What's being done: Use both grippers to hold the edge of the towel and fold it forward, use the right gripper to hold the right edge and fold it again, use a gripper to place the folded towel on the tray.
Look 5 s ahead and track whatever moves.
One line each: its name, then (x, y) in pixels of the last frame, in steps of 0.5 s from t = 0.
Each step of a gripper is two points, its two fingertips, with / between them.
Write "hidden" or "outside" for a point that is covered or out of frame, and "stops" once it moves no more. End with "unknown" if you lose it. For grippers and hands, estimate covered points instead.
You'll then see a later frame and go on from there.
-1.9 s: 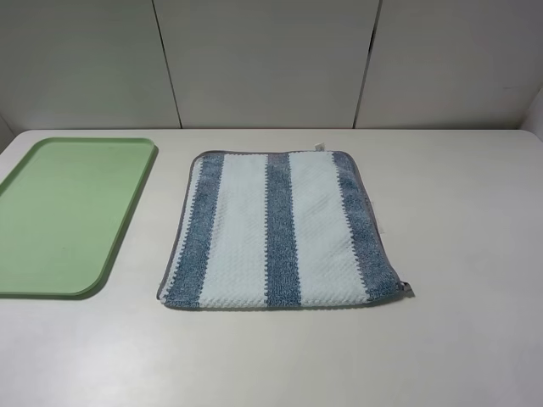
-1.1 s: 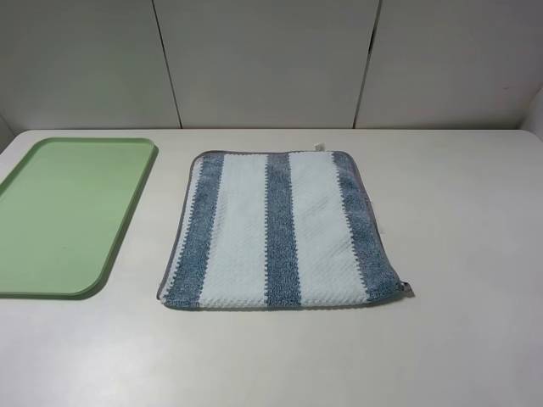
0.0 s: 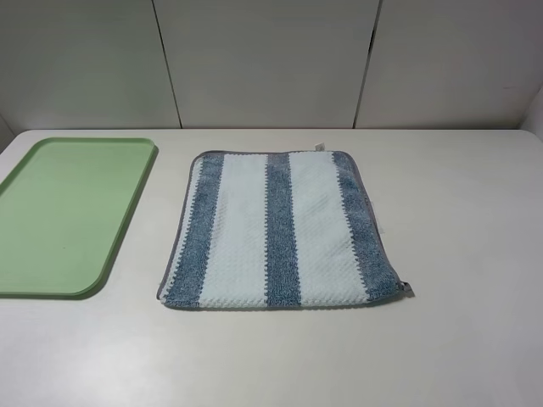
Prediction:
left gripper: outside outside (53, 292)/(70, 187) (102, 331)/(123, 231) (141, 332)/(161, 238) (167, 329)/(182, 238) (175, 330)/(187, 240) (168, 342)/(184, 249) (173, 341)/(186, 247) (179, 326)/(188, 236) (181, 332)/(190, 246)
right gripper: outside (486, 206)/(535, 128) (398, 266)/(405, 182) (372, 272)/(361, 193) (371, 303)/(352, 220) (364, 320)/(342, 236) (356, 326)/(335, 245) (367, 320)/(349, 242) (380, 335)/(355, 257) (382, 339)/(356, 261) (381, 340)/(356, 262)

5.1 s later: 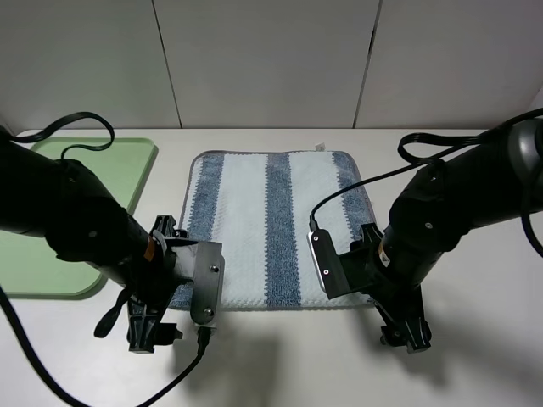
blue and white striped towel: (280, 231) (280, 234) (280, 237) (280, 238) (279, 239) (277, 237) (273, 241) (264, 261) (256, 279) (254, 269) (255, 265)
left gripper: (182, 336)/(191, 251) (186, 318)/(192, 268) (191, 301)/(193, 284) (191, 297)/(193, 288) (191, 297)/(193, 288) (173, 290)/(175, 282) (147, 289)/(149, 281) (115, 302)/(116, 293) (98, 316)/(100, 306) (105, 272)/(107, 263) (123, 244)/(124, 235)
right gripper: (381, 341)/(356, 262) (374, 331)/(356, 271) (367, 322)/(356, 279) (363, 312)/(356, 286) (359, 302)/(356, 293) (369, 293)/(367, 284) (378, 293)/(376, 284) (385, 314)/(383, 304) (385, 330)/(383, 319) (377, 283)/(375, 273) (369, 241)/(367, 231)

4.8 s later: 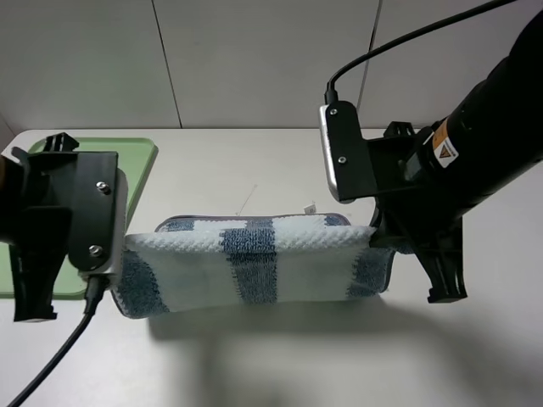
blue and white striped towel: (254, 264) (256, 267) (261, 257) (263, 258) (264, 262) stops
left gripper: (116, 246)/(118, 237) (136, 239)/(138, 230) (146, 234)/(148, 224) (143, 234)/(146, 209) (148, 245)/(144, 187) (126, 236)/(100, 165) outside outside outside outside outside
right gripper: (372, 242)/(370, 232) (364, 238)/(362, 228) (356, 205)/(355, 196) (356, 209)/(353, 192) (358, 219)/(351, 172) (355, 224)/(357, 165) (345, 233)/(358, 189) (333, 243)/(356, 220) (325, 251)/(359, 242) (334, 237)/(384, 218) (343, 224)/(410, 194)

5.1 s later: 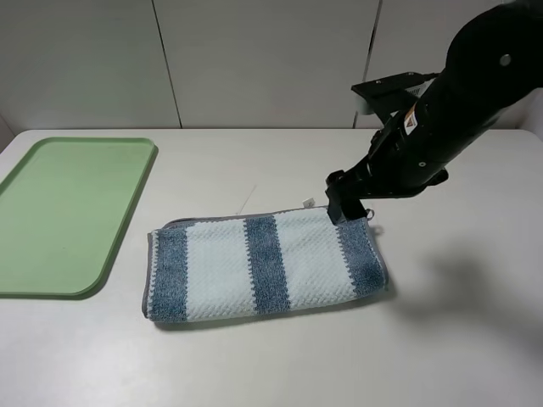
blue and white striped towel: (265, 265) (265, 265) (265, 265) (265, 265) (269, 264) (288, 261) (329, 250) (380, 230) (397, 223) (383, 227) (369, 233)
right gripper: (345, 221)/(416, 188) (353, 224)/(409, 209) (349, 242)/(402, 230) (346, 254)/(397, 244) (348, 253)/(383, 246) (369, 243)/(378, 241) (408, 220)/(417, 217) (450, 181)/(460, 177) (461, 168)/(470, 164) (424, 173)/(433, 169) (377, 192)/(407, 181)

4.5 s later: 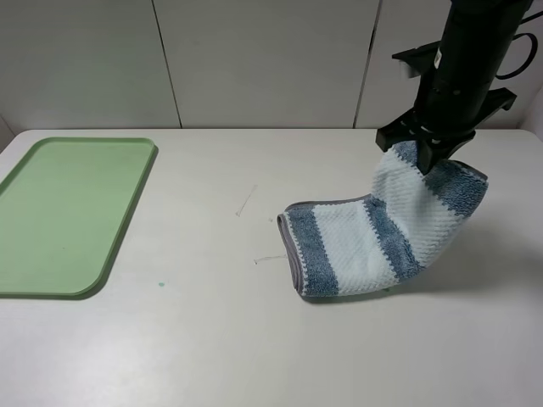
blue and white striped towel: (383, 227) (368, 234) (354, 240) (348, 242) stops
right gripper: (423, 173)/(432, 170) (375, 192)/(406, 182) (328, 212)/(380, 194) (314, 213)/(380, 188) (360, 188)/(443, 158) (431, 210)/(541, 182) outside outside outside outside outside

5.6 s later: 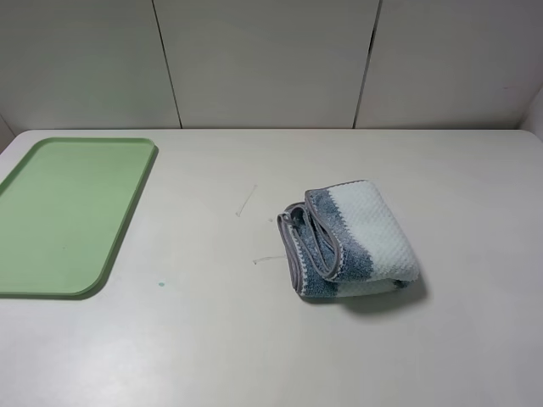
blue and white striped towel: (348, 242) (348, 242) (348, 242) (348, 242) (348, 242) (348, 242) (348, 242) (349, 242) (349, 241) (313, 225) (264, 205)
left gripper: outside (20, 170)/(5, 176) (193, 170)/(122, 176) (292, 207)/(221, 207) (313, 226)/(246, 226) (335, 245)/(271, 245) (335, 248)/(285, 248) (330, 248)/(296, 247) (325, 248)/(307, 247) (292, 226)/(278, 224) (250, 196)/(236, 195)

